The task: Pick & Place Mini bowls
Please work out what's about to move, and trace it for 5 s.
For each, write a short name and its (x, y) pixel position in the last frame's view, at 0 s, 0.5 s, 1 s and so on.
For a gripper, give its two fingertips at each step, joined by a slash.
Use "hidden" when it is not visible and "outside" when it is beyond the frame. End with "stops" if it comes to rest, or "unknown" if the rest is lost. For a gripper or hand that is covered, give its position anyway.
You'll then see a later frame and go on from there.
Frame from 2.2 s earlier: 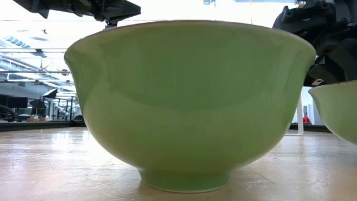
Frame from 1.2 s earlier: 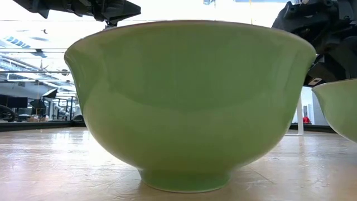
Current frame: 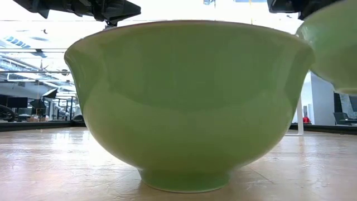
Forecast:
green mini bowl: (341, 47) (328, 33) (315, 18) (302, 8) (286, 2) (268, 1) hidden hidden hidden hidden hidden
robot's right gripper: (329, 72)/(328, 73) (300, 56)/(299, 57) (285, 40)/(285, 41) (277, 24)/(277, 26) (262, 12)/(262, 13) (245, 11)/(245, 12) (225, 7)/(225, 8) outside outside outside outside

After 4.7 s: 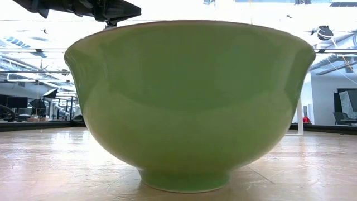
robot's left gripper: (142, 11)/(141, 10) (142, 11)/(141, 10) (142, 11)/(141, 10) (142, 11)/(141, 10) (142, 11)/(141, 10) (142, 11)/(141, 10) (142, 11)/(141, 10) (142, 11)/(141, 10) (142, 11)/(141, 10) (142, 11)/(141, 10) outside
robot's right gripper: outside (220, 9)/(221, 9) (225, 34)/(225, 35) (230, 45)/(230, 46) (232, 56)/(233, 56) (231, 58)/(231, 58) (230, 57)/(231, 58) (226, 52)/(229, 56) (220, 42)/(223, 47) (226, 5)/(228, 12) outside

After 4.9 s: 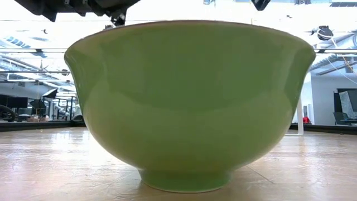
green mini bowl with cherry pattern: (189, 99) (189, 99) (189, 99) (189, 99) (189, 99) (189, 99) (186, 98) (171, 91) (155, 85) (175, 90) (171, 85)
robot's left gripper: outside outside outside (101, 30)/outside (97, 66)/(110, 43) (84, 73)/(98, 55) (86, 94)/(101, 80) (91, 91)/(109, 74) (82, 123)/(100, 113) (105, 112)/(124, 96) (119, 104)/(120, 102)

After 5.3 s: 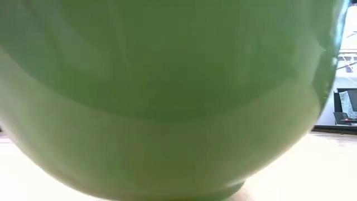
green mini bowl with cherry pattern: (159, 78) (216, 107) (233, 77) hidden hidden hidden (200, 0) (204, 9) (212, 24) (218, 34) (221, 35)
robot's left gripper: (125, 103)/(126, 102) (170, 97)/(171, 96) (196, 69)/(197, 69) outside outside outside outside (187, 5)/(187, 5) (197, 27)/(197, 27) (198, 39)/(198, 39) (202, 42)/(202, 42)

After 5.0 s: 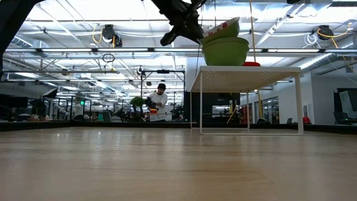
green mini bowl with cherry pattern: (221, 35) (223, 40) (224, 40) (225, 39) (224, 46) stops
robot's left gripper: (202, 42)/(202, 42) (202, 44)/(204, 43) (204, 43)/(206, 41) (205, 42)/(207, 40) (202, 45)/(210, 36) (207, 36)/(214, 25) outside outside outside outside outside

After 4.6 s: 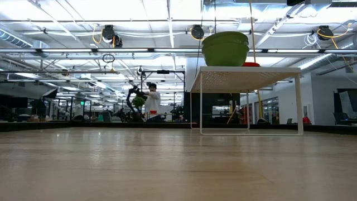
robot's left gripper: outside outside outside outside outside outside outside outside (89, 1)/outside (89, 5)/outside (90, 16)/(80, 3)

